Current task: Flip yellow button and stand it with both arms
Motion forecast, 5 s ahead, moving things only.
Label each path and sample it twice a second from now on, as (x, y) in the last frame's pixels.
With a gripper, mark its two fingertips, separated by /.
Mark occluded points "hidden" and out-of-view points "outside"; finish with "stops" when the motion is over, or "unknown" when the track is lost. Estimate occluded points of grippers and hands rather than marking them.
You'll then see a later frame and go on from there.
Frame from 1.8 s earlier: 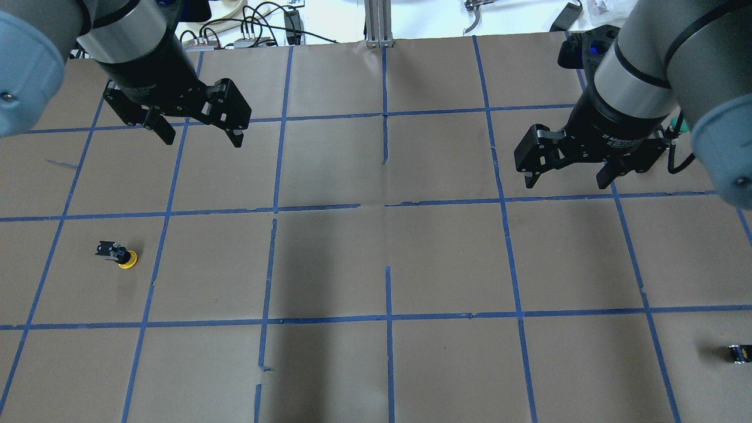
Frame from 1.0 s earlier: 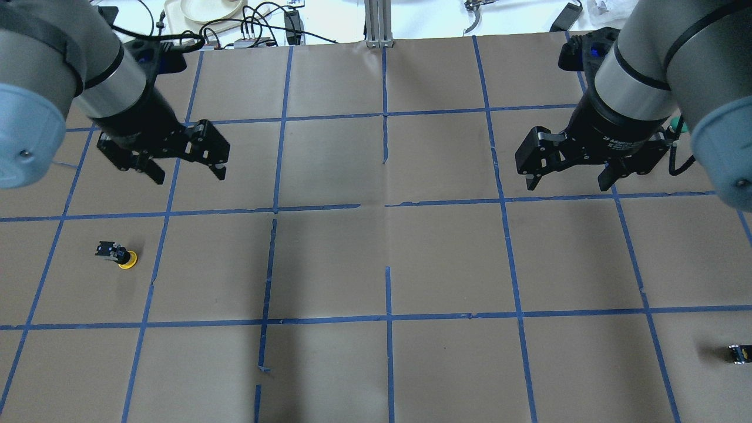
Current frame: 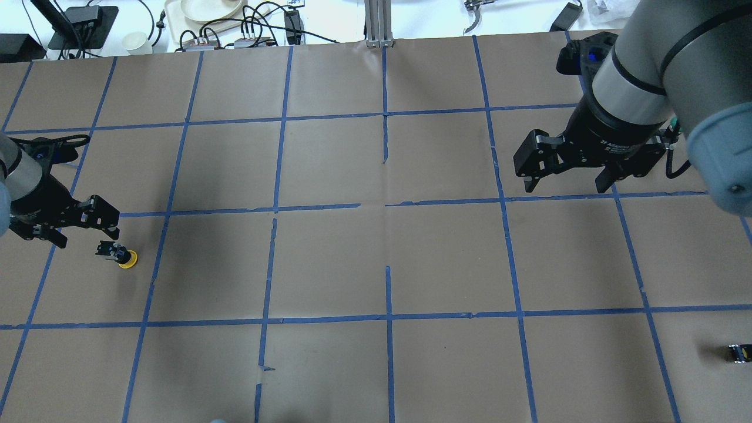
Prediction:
yellow push button: (117, 254) (117, 254) (117, 254) (123, 253) (150, 243) (236, 218) (310, 189) (385, 135) (415, 111) (423, 107) (425, 107)
robot's left gripper: (68, 243)/(116, 236) (88, 240)/(128, 242) (93, 246)/(132, 249) (100, 254)/(117, 255) (125, 246)/(140, 244) (214, 230)/(223, 224) (308, 196)/(311, 187) (383, 154)/(379, 142) (408, 129)/(399, 115) (415, 130)/(406, 116) (417, 131)/(408, 117)
robot's right gripper: (530, 187)/(596, 187) (528, 185)/(594, 186) (527, 191)/(592, 192) (527, 192)/(592, 193) (526, 188)/(591, 189) (528, 187)/(594, 188) (528, 177)/(592, 183) (490, 130)/(538, 167) (462, 84)/(494, 144) (456, 47)/(485, 119) (441, 56)/(473, 128)

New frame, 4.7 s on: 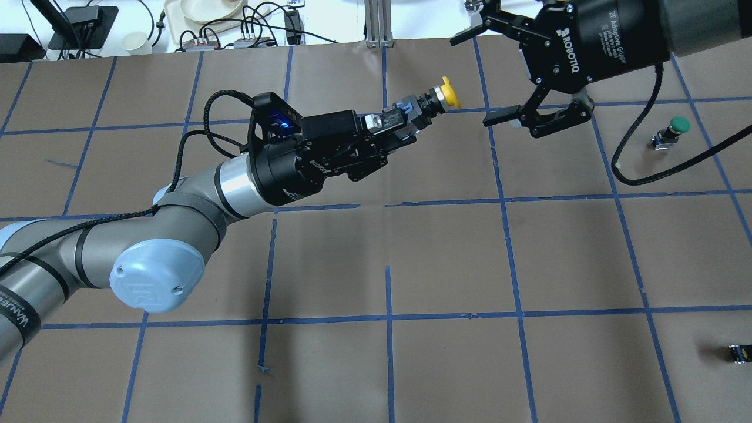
yellow push button: (424, 107) (425, 108) (427, 109) (429, 109) (434, 108) (438, 106) (469, 104) (512, 120) (594, 178) (639, 189) (683, 200)
robot's left gripper: (416, 131)/(407, 116) (417, 132)/(408, 118) (419, 133)/(410, 119) (419, 134)/(411, 120) (419, 135)/(411, 120) (417, 145)/(397, 114) (418, 162)/(406, 133) (388, 197)/(410, 187) (314, 208)/(355, 207) (266, 245)/(311, 246) (237, 248)/(286, 251)
robot's right gripper: (451, 45)/(482, 118) (438, 66)/(470, 137) (427, 69)/(453, 134) (426, 74)/(447, 129) (427, 87)/(439, 120) (435, 82)/(447, 114) (467, 78)/(480, 109) (524, 110)/(542, 131) (584, 165)/(605, 169) (646, 187)/(661, 181) (685, 201)/(694, 189)

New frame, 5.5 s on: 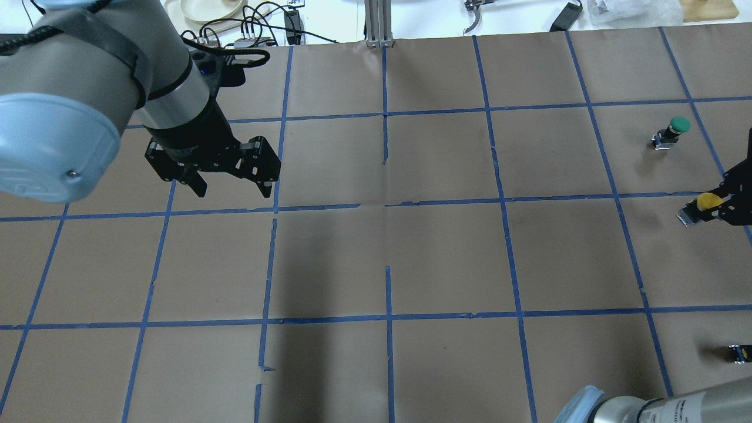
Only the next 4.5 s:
yellow push button: (700, 209) (714, 219) (709, 228) (702, 237) stops
robot's left gripper: (208, 195)/(267, 195) (200, 159)/(261, 155) (194, 136)/(256, 133) (194, 136)/(256, 133) (190, 138)/(252, 135) (186, 141)/(248, 138) (203, 158)/(262, 155) (202, 166)/(261, 165) (209, 172)/(265, 170) (199, 141)/(256, 138)
robot's right gripper: (702, 213)/(704, 197) (720, 225)/(716, 208) (717, 235)/(711, 218) (714, 244)/(703, 217) (728, 240)/(720, 203) (740, 223)/outside (675, 193)/(719, 174) (592, 192)/(658, 196) (549, 172)/(619, 181) (533, 169)/(600, 175)

